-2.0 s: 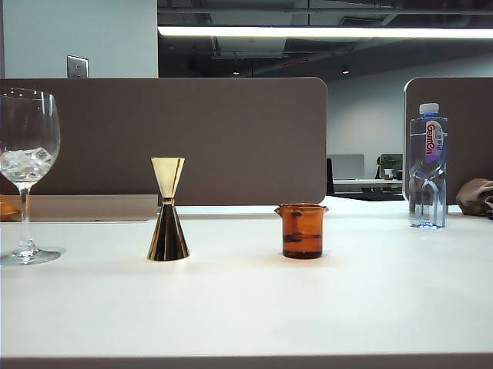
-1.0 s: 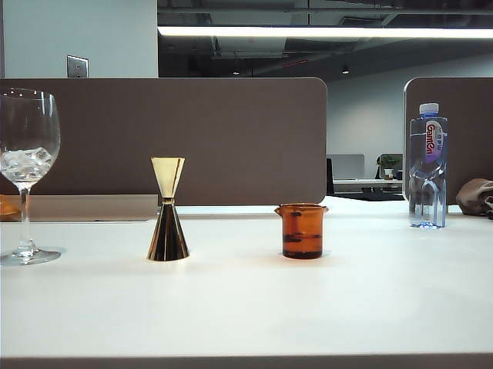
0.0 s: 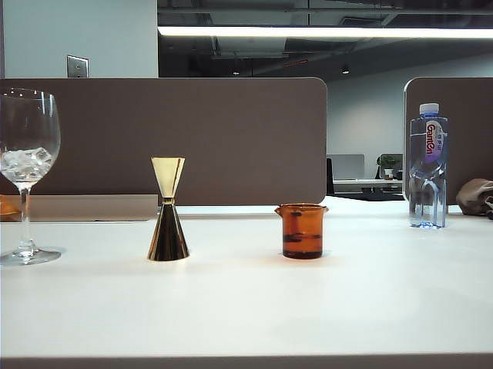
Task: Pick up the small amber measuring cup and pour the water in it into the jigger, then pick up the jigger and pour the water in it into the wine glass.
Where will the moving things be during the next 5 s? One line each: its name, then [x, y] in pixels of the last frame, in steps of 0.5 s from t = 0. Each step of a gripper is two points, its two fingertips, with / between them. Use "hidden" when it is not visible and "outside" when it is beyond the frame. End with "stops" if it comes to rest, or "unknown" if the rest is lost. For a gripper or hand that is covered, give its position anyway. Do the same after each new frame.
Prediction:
robot's right gripper: outside outside outside outside outside outside [441, 37]/[446, 43] [402, 76]/[405, 81] [408, 125]/[412, 129] [412, 179]/[416, 181] [381, 190]/[391, 193]

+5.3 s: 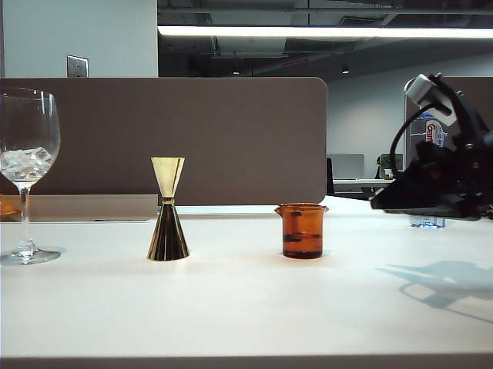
small amber measuring cup: [302, 231] [302, 231] [302, 231] [302, 231] [302, 231] [302, 231] [302, 231] [301, 229] [300, 228] [298, 224] [296, 215]
robot's right gripper: [372, 205]/[384, 208] [341, 191]/[358, 197] [343, 200]/[371, 207] [307, 223]/[345, 231] [286, 230]/[325, 236] [276, 235]/[315, 239] [269, 234]/[304, 237] [273, 233]/[299, 235] [274, 233]/[298, 235] [271, 233]/[296, 235] [269, 221]/[293, 223]

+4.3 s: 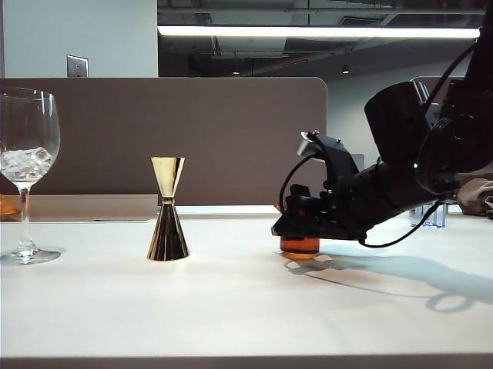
small amber measuring cup: [299, 228] [297, 218] [295, 205] [286, 180] [273, 160] [255, 150] [232, 152] [219, 151] [222, 148] [225, 144] [224, 130]
robot's right gripper: [273, 233]/[298, 235] [269, 231]/[294, 233] [268, 210]/[292, 213] [264, 191]/[289, 195] [241, 162]/[265, 166] [228, 158]/[252, 160] [207, 160]/[232, 161] [194, 155]/[221, 154] [200, 158]/[226, 155] [203, 160]/[229, 156] [202, 141]/[228, 138]

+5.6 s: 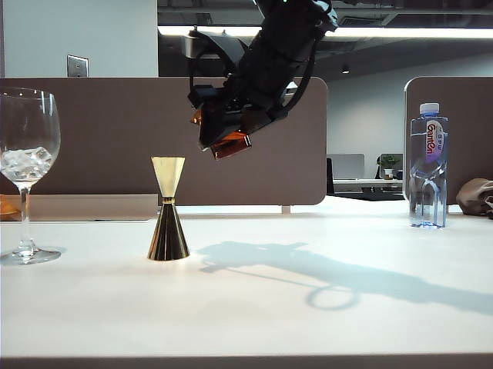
small amber measuring cup: [221, 134] [220, 130] [219, 121] [214, 126] [209, 140] [208, 138] [205, 139] [209, 141] [212, 134] [206, 127] [201, 123]
robot's right gripper: [202, 146]/[227, 141] [201, 147]/[226, 140] [201, 134]/[225, 127] [190, 144]/[214, 134] [192, 154]/[214, 142] [192, 154]/[213, 141] [190, 155]/[210, 142] [193, 159]/[212, 144] [201, 155]/[214, 135] [196, 149]/[207, 127] [180, 144]/[193, 123]

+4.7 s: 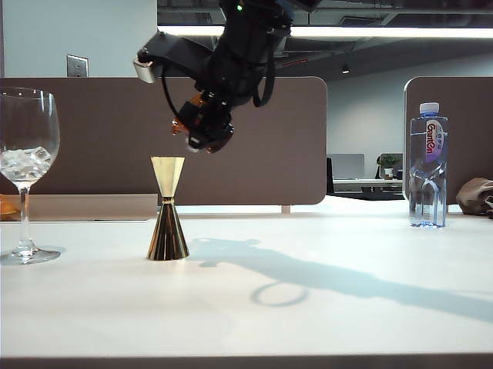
small amber measuring cup: [203, 125] [200, 122] [198, 120] [198, 117] [198, 114] [199, 111] [200, 113] [199, 114] [193, 108] [189, 98] [194, 94]
robot's right gripper: [188, 147]/[200, 126] [185, 144]/[197, 123] [187, 145]/[195, 122] [189, 146]/[193, 121] [191, 141]/[190, 115] [193, 140]/[191, 114] [196, 146]/[193, 119] [195, 146]/[189, 118] [186, 139]/[180, 111] [185, 130]/[179, 102] [184, 125]/[183, 97]

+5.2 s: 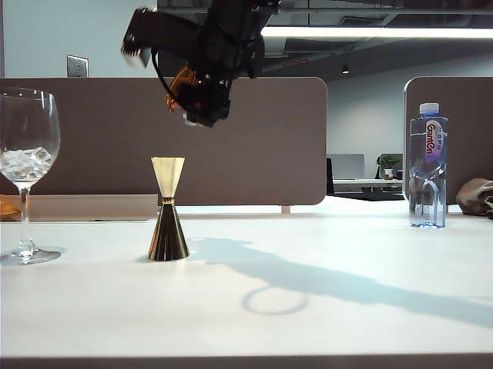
small amber measuring cup: [197, 94] [224, 128] [255, 148] [280, 168] [300, 188] [304, 214] [305, 228] [306, 233] stops
robot's right gripper: [187, 121]/[193, 96] [209, 144]/[231, 131] [236, 157]/[262, 149] [251, 176]/[281, 176] [275, 193]/[305, 195] [278, 219]/[307, 222] [278, 237]/[307, 239] [276, 239]/[311, 241] [270, 222]/[323, 224] [274, 180]/[330, 184] [207, 161]/[267, 163]

